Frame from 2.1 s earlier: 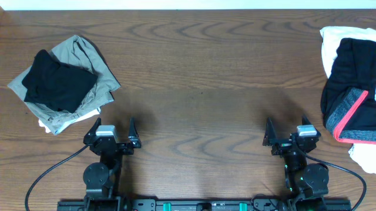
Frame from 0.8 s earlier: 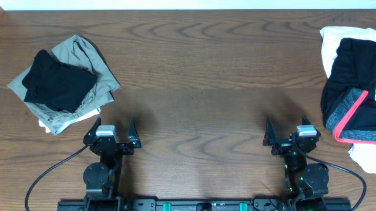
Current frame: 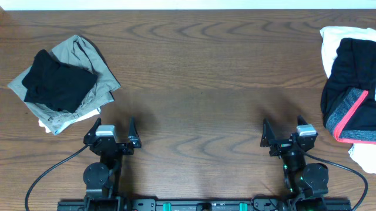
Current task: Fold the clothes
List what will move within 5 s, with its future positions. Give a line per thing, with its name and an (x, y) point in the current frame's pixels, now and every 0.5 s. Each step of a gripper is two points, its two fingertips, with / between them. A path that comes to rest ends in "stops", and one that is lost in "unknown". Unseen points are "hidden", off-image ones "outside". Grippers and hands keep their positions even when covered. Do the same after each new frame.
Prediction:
robot's left gripper: (101, 119)/(132, 118) (110, 124)/(138, 122) (113, 120)/(142, 117) (122, 118)/(150, 116) stops
robot's right gripper: (267, 120)/(298, 117) (268, 121)/(299, 119) (265, 101)/(298, 98) (323, 76)/(356, 85) (348, 73)/(374, 85) (352, 81)/outside (350, 86)/(370, 95) (352, 89)/(365, 94) (353, 88)/(365, 94) (351, 86)/(365, 93) (357, 78)/(374, 86)

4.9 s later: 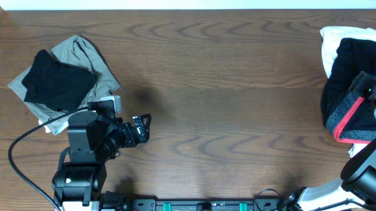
robot's right gripper: (357, 79)/(373, 86) (359, 76)/outside (352, 84)/(369, 92) (355, 86)/(363, 89) (357, 89)/(358, 89) (368, 81)/(370, 82) (356, 83)/(359, 85) (354, 81)/(364, 87) (356, 80)/(367, 85) (356, 82)/(367, 87) (355, 84)/(364, 89)

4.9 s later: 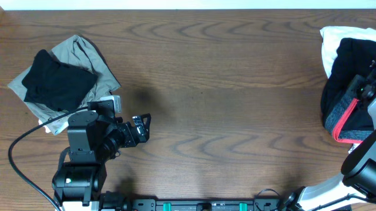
black leggings with red-trimmed waistband: (354, 92) (354, 92) (354, 92) (353, 92) (346, 91) (315, 89) (283, 86) (271, 87) (264, 88) stops
robot's left gripper: (122, 117)/(150, 116) (122, 117)/(150, 116) (122, 117)/(150, 115) (122, 117)/(150, 116) (122, 117)/(150, 116) (122, 117)/(150, 115) (122, 117)/(150, 115) (123, 117)/(150, 115) (127, 111)/(153, 109) (166, 117)/(190, 117) (200, 138)/(223, 131)
robot's right gripper: (356, 84)/(364, 88) (353, 85)/(361, 89) (345, 80)/(355, 84) (344, 80)/(354, 84) (349, 84)/(349, 84) (286, 49)/(286, 49) (190, 64)/(190, 64) (181, 56)/(196, 50) (224, 61)/(255, 53) (279, 69)/(313, 71) (286, 76)/(320, 80)

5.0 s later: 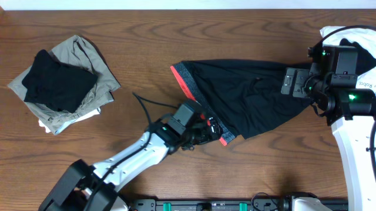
black leggings with red-trimmed waistband: (264, 88) (264, 88) (264, 88) (264, 88) (261, 89) (261, 89) (258, 90) (250, 93) (232, 96) (220, 99) (216, 100)
robot's left gripper: (200, 138)/(223, 131) (205, 141)/(225, 134) (218, 137)/(233, 132) (223, 138)/(224, 138) (206, 133)/(207, 133) (204, 117)/(204, 117) (221, 138)/(222, 138) (195, 143)/(195, 143) (157, 138)/(157, 138) (136, 138)/(137, 138) (135, 139)/(135, 138)
robot's right gripper: (286, 76)/(320, 80) (285, 78)/(318, 82) (283, 78)/(316, 82) (283, 78)/(315, 82) (283, 78)/(315, 82) (283, 78)/(315, 82) (283, 78)/(315, 82) (282, 79)/(315, 82) (282, 82)/(315, 86) (291, 86)/(322, 93) (286, 77)/(309, 83)

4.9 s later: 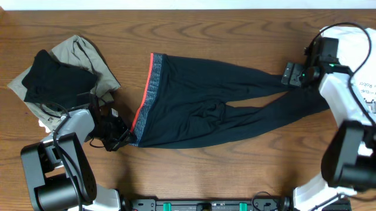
black leggings with red-trimmed waistband: (216, 100) (216, 100) (216, 100) (216, 100) (216, 100) (216, 100) (216, 100) (216, 100) (217, 102) (225, 111) (230, 117)
robot's left gripper: (135, 138)/(135, 138) (135, 138)/(135, 138) (135, 138)/(135, 138) (135, 138)/(135, 138) (135, 139)/(135, 138) (135, 138)/(135, 138) (135, 139)/(135, 138) (135, 138)/(135, 138) (135, 138)/(135, 138) (121, 139)/(122, 139) (121, 140)/(122, 140)
robot's right gripper: (287, 75)/(312, 82) (292, 80)/(313, 89) (301, 84)/(313, 89) (304, 88)/(309, 90) (305, 92)/(305, 92) (320, 82)/(320, 82) (322, 83)/(334, 90) (308, 81)/(318, 86) (311, 89)/(311, 89) (341, 101)/(341, 101) (345, 99)/(345, 99)

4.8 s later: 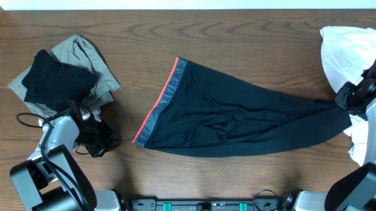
black leggings with red-trimmed waistband: (230, 117) (230, 117) (230, 117) (230, 117) (225, 113) (211, 103) (204, 103) (204, 105) (204, 103) (204, 100) (203, 97)
robot's left gripper: (120, 142)/(120, 142) (132, 126)/(134, 125) (167, 81)/(175, 83) (185, 81)/(190, 82) (185, 83)/(189, 84) (139, 78)/(142, 76) (156, 94)/(160, 91) (158, 99)/(162, 96) (147, 79)/(155, 74) (142, 79)/(150, 73) (142, 80)/(150, 74)
robot's right gripper: (346, 104)/(346, 104) (337, 91)/(342, 94) (319, 88)/(334, 96) (315, 91)/(330, 99) (314, 93)/(329, 101) (312, 96)/(329, 105) (316, 82)/(332, 90) (306, 84)/(318, 89) (313, 83)/(313, 83) (318, 55)/(318, 55) (328, 42)/(328, 42)

